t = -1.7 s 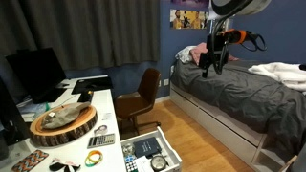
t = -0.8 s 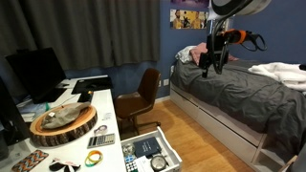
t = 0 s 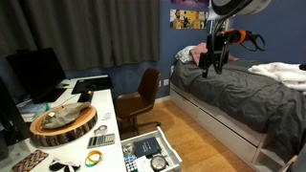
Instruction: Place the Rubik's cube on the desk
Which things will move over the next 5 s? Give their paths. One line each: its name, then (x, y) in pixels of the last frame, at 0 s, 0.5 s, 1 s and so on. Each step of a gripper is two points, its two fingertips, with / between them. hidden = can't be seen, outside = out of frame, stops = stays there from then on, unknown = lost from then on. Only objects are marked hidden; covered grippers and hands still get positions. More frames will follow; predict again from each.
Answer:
gripper: (218, 74)/(205, 77) (218, 74)/(205, 77) (206, 80)/(197, 86) (184, 90)/(181, 99) (176, 100)/(176, 110) (176, 100)/(176, 110) (176, 100)/(176, 110) (168, 100)/(166, 110) (151, 109)/(142, 119) (151, 115)/(138, 124) (151, 126)/(138, 134)

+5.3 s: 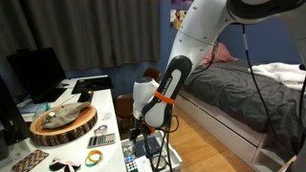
Rubik's cube: (132, 168) (132, 168) (132, 168) (132, 168) (132, 168) (132, 168) (132, 168) (132, 168) (132, 166) (134, 160) (139, 154)
gripper: (148, 134)/(135, 142) (146, 138)/(133, 145) (146, 145)/(133, 153) (145, 154)/(132, 161) (140, 159)/(128, 164) (137, 164)/(126, 169) (137, 165)/(127, 170) (136, 166)/(128, 170) (136, 164)/(127, 169) (136, 158)/(128, 161) (142, 150)/(133, 152)

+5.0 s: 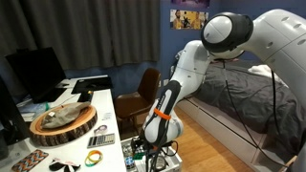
Rubik's cube: (139, 154) (142, 144) (139, 129) (129, 134) (125, 136) (122, 139) (117, 144) (110, 150) stops
gripper: (142, 150)/(133, 152) (147, 139)/(138, 141) (143, 125)/(133, 127) (133, 128)/(123, 134) (129, 130)/(119, 136) (128, 131)/(118, 139) (121, 135)/(113, 144) (114, 141)/(106, 151) (114, 144)/(107, 153) (113, 143)/(106, 153) (111, 137)/(101, 151)

